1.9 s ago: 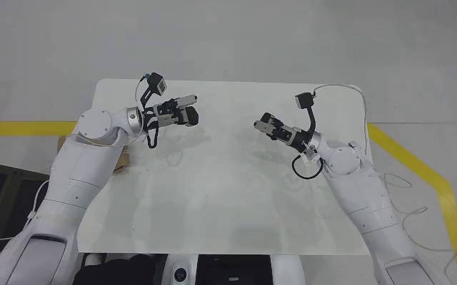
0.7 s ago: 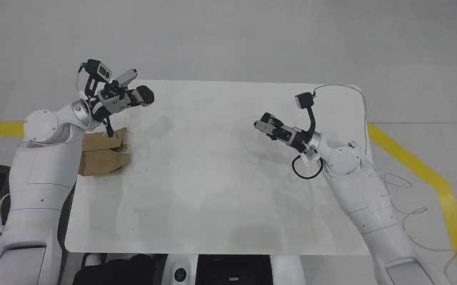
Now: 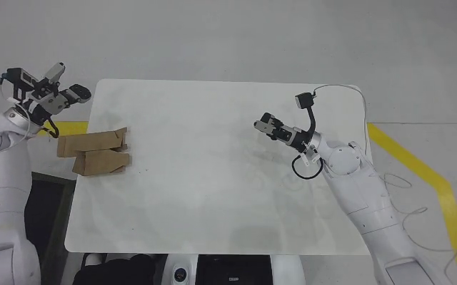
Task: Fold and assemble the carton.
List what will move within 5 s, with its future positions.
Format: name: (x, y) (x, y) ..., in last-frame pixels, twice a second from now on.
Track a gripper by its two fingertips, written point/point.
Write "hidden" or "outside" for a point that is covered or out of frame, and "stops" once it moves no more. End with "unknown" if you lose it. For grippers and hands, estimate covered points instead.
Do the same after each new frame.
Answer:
brown cardboard carton: (97, 151) (97, 151) (97, 151) (97, 151) (97, 149) (99, 139) (109, 130) (152, 124) (189, 124) (205, 147) (214, 162)
robot's left gripper: (86, 89)/(58, 63) (54, 109)/(29, 83) (33, 135)/(22, 105) (56, 152)/(52, 122) (64, 149)/(64, 128) (65, 128)/(65, 128) (73, 97)/(73, 97) (117, 67)/(117, 67) (177, 84)/(177, 84) (208, 114)/(208, 114) (221, 128)/(221, 128)
robot's right gripper: (256, 125)/(258, 119) (256, 125)/(258, 119) (256, 125)/(258, 119) (256, 125)/(258, 119) (256, 125)/(258, 119) (256, 125)/(258, 119) (256, 125)/(258, 119) (256, 125)/(258, 119) (256, 125)/(258, 119) (253, 129)/(255, 127) (243, 149)/(241, 139)

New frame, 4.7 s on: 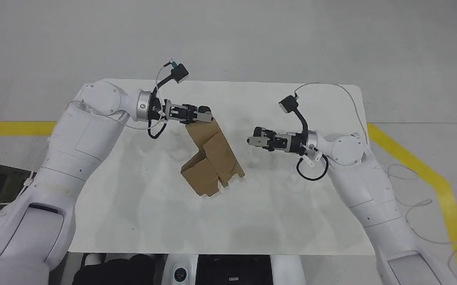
brown cardboard carton: (211, 157) (217, 166) (221, 174) (221, 170) (228, 151) (241, 124) (243, 117) (243, 118) (238, 129) (237, 153) (236, 160)
robot's left gripper: (213, 119)/(213, 119) (226, 132)/(226, 132) (228, 131)/(228, 131) (227, 126)/(227, 126) (213, 103)/(207, 105) (220, 127)/(212, 131) (222, 136)/(217, 140) (223, 135)/(223, 135) (216, 142)/(216, 141) (214, 165)/(214, 165) (212, 169)/(212, 169)
robot's right gripper: (249, 141)/(250, 135) (238, 152)/(234, 139) (221, 162)/(221, 155) (218, 160)/(218, 160) (233, 137)/(233, 137) (250, 108)/(250, 108) (252, 105)/(252, 105) (251, 106)/(251, 106) (270, 113)/(257, 120) (270, 133)/(261, 137) (258, 141)/(255, 142)

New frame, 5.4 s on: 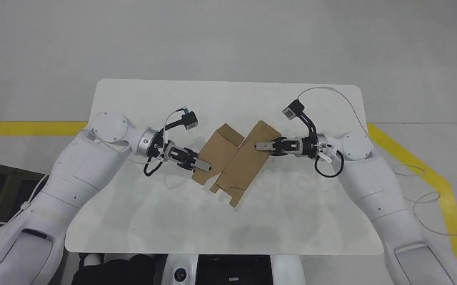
brown cardboard carton: (236, 160) (238, 146) (240, 132) (241, 124) (240, 124) (239, 125) (239, 125) (239, 126) (239, 126) (231, 123) (231, 130)
robot's left gripper: (211, 169)/(211, 169) (208, 149)/(207, 147) (207, 127)/(198, 118) (209, 128)/(200, 117) (208, 128)/(195, 120) (207, 119)/(197, 107) (209, 120)/(202, 108) (212, 122)/(211, 116) (214, 123)/(214, 121) (213, 118)/(213, 118) (216, 132)/(216, 132)
robot's right gripper: (254, 146)/(254, 146) (257, 136)/(257, 136) (257, 124)/(257, 124) (264, 120)/(264, 120) (262, 123)/(262, 123) (259, 123)/(259, 123) (259, 123)/(259, 123) (259, 123)/(259, 124) (259, 124)/(259, 124) (274, 119)/(273, 124) (278, 141)/(268, 136)

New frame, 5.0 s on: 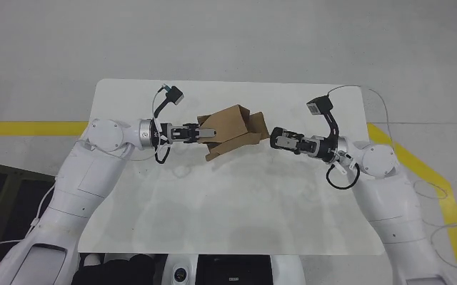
brown cardboard carton: (231, 130) (230, 138) (228, 145) (227, 152) (231, 152) (234, 151) (236, 151) (238, 149) (238, 147) (232, 146) (228, 147)
robot's left gripper: (216, 132)/(216, 132) (216, 135)/(216, 135) (218, 147)/(218, 147) (218, 152)/(218, 152) (217, 150)/(217, 150) (217, 150)/(217, 150) (217, 152)/(217, 152) (217, 150)/(217, 151) (212, 149)/(202, 148) (213, 148)/(196, 143) (218, 147)/(210, 149)
robot's right gripper: (278, 141)/(268, 136) (269, 136)/(269, 131) (252, 152)/(251, 143) (241, 143)/(243, 139) (235, 148)/(235, 144) (235, 150)/(234, 148) (229, 149)/(228, 147) (229, 148)/(229, 148) (232, 143)/(232, 143) (221, 143)/(221, 143) (217, 144)/(217, 144)

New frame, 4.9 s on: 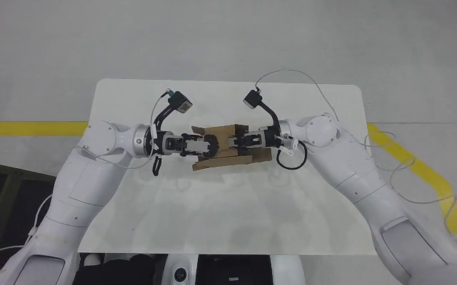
brown cardboard carton: (228, 146) (231, 151) (235, 155) (232, 161) (234, 153) (239, 138) (240, 128) (235, 123) (233, 120) (237, 124) (243, 132)
robot's left gripper: (217, 146)/(207, 147) (216, 143)/(206, 144) (210, 134)/(204, 132) (211, 135)/(203, 132) (208, 128)/(202, 127) (213, 139)/(208, 141) (216, 143)/(210, 146) (219, 148)/(213, 153) (219, 147)/(214, 152) (213, 142)/(207, 145) (200, 126)/(202, 127)
robot's right gripper: (217, 144)/(217, 144) (223, 139)/(223, 139) (229, 149)/(229, 149) (221, 162)/(221, 162) (229, 145)/(229, 144) (230, 135)/(230, 135) (234, 122)/(234, 122) (230, 120)/(230, 120) (223, 125)/(223, 125) (236, 123)/(236, 123) (250, 138)/(249, 138)

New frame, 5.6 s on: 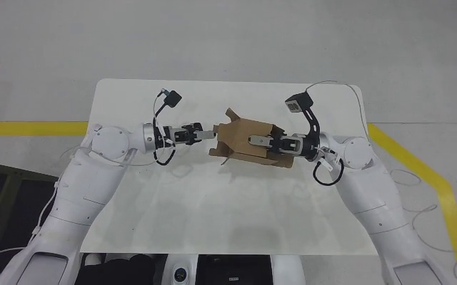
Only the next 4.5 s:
brown cardboard carton: (251, 141) (251, 139) (252, 138) (252, 137) (243, 140) (237, 145) (237, 144) (246, 132) (238, 136) (233, 139)
robot's left gripper: (202, 131)/(214, 134) (208, 136)/(217, 142) (208, 134)/(213, 137) (202, 131)/(209, 133) (209, 141)/(216, 142) (210, 142)/(217, 142) (211, 141)/(217, 141) (211, 146)/(219, 148) stops
robot's right gripper: (248, 139)/(248, 139) (240, 143)/(240, 143) (241, 137)/(241, 137) (250, 135)/(250, 135) (239, 140)/(239, 140) (233, 147)/(232, 147) (231, 149)/(231, 149) (244, 129)/(244, 129) (236, 133)/(236, 133) (228, 141)/(227, 141)

